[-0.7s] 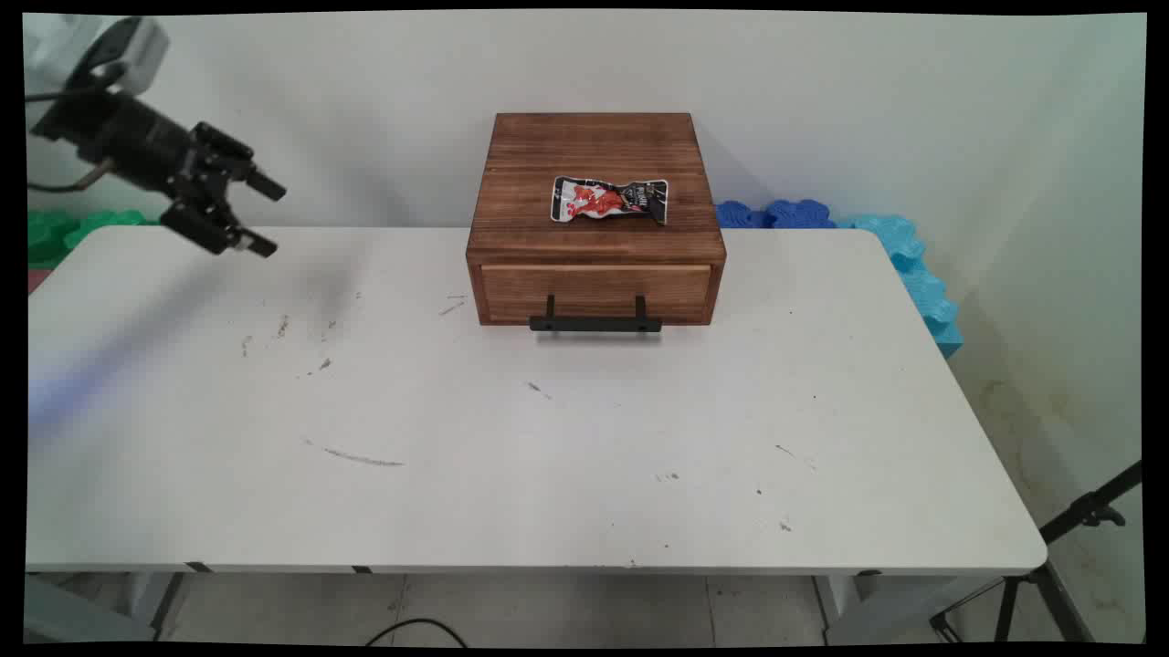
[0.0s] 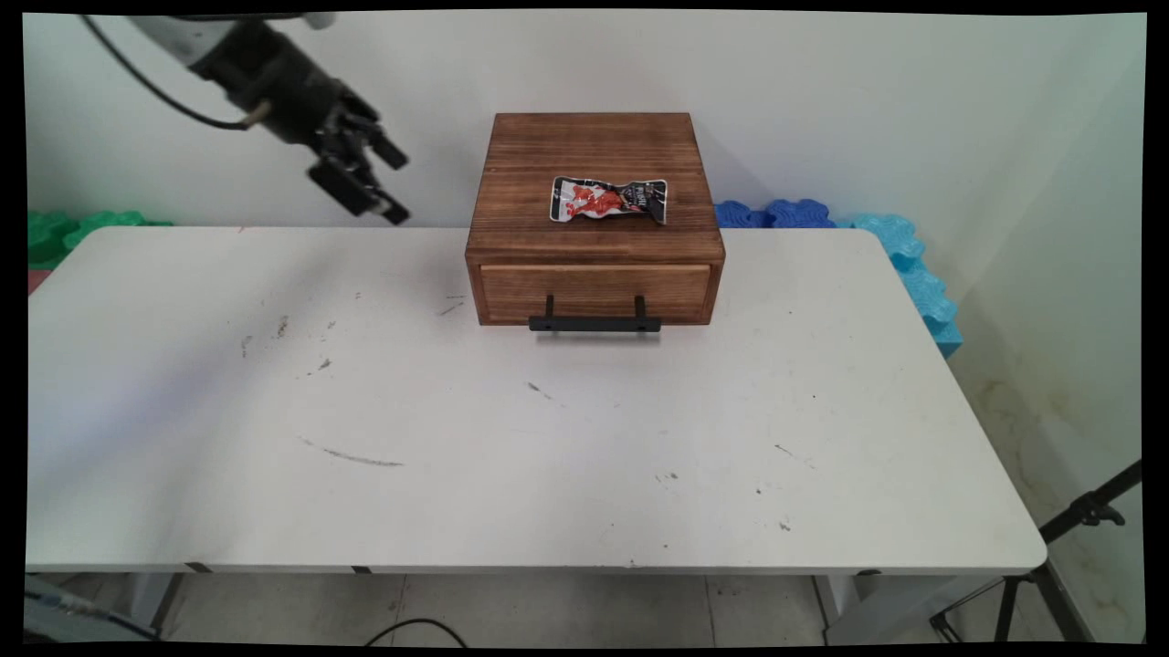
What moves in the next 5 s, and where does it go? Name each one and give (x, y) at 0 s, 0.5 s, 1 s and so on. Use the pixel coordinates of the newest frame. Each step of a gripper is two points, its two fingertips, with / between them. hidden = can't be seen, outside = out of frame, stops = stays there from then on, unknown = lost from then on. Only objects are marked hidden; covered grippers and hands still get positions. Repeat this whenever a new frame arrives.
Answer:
wooden drawer with black handle: (595, 230) (595, 230) (595, 230) (595, 230) (595, 230) (595, 230) (595, 234) (595, 247) (595, 264) (597, 284) (598, 308)
yellow snack packet: hidden hidden hidden hidden hidden hidden hidden hidden (614, 288) (615, 304) (617, 328)
black robot gripper: (404, 221)/(404, 164) (476, 268)/(479, 210) (542, 313)/(548, 254) (567, 345)/(571, 288) (585, 366)/(589, 310) (595, 376)/(596, 320) (599, 389)/(599, 331) (597, 409)/(598, 350) (595, 432)/(596, 371) (590, 463)/(592, 400) (582, 501)/(585, 435)

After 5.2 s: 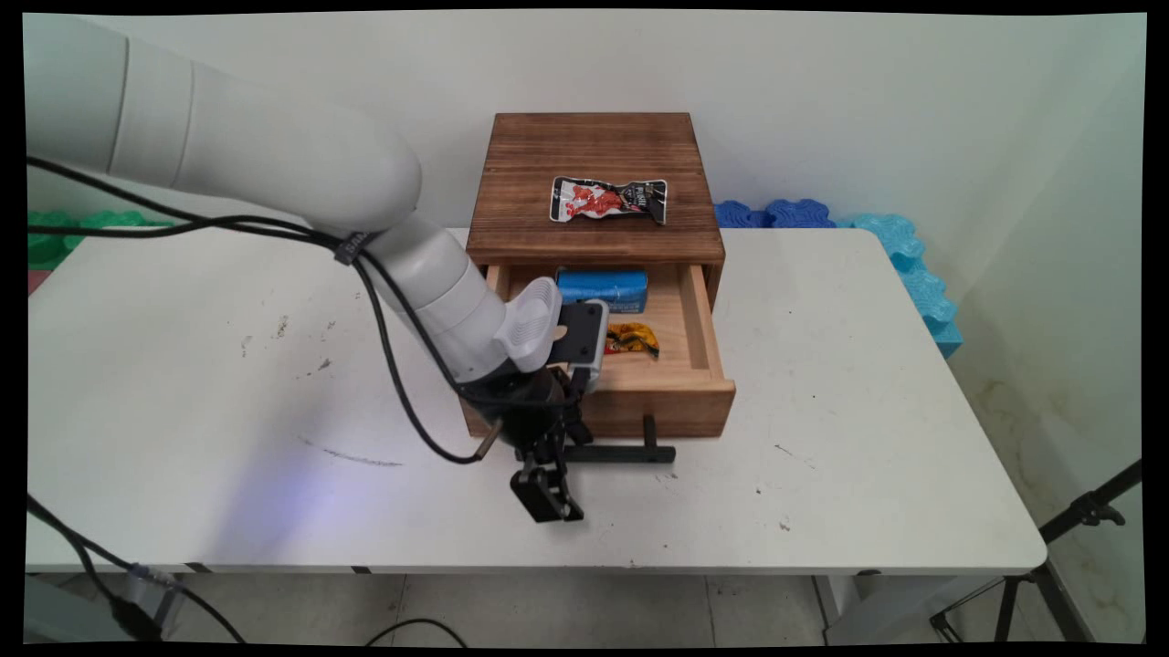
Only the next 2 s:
wooden drawer with black handle: (599, 318) (600, 329) (601, 341) (603, 359) (603, 376)
blue box: (601, 290) (601, 301) (601, 312) (603, 328) (603, 341)
yellow snack packet: (617, 338) (618, 350) (619, 363) (621, 381) (621, 396)
black robot gripper: (579, 516)/(583, 449) (578, 541)/(582, 468) (577, 566)/(581, 487) (583, 595)/(583, 513) (581, 626)/(583, 537)

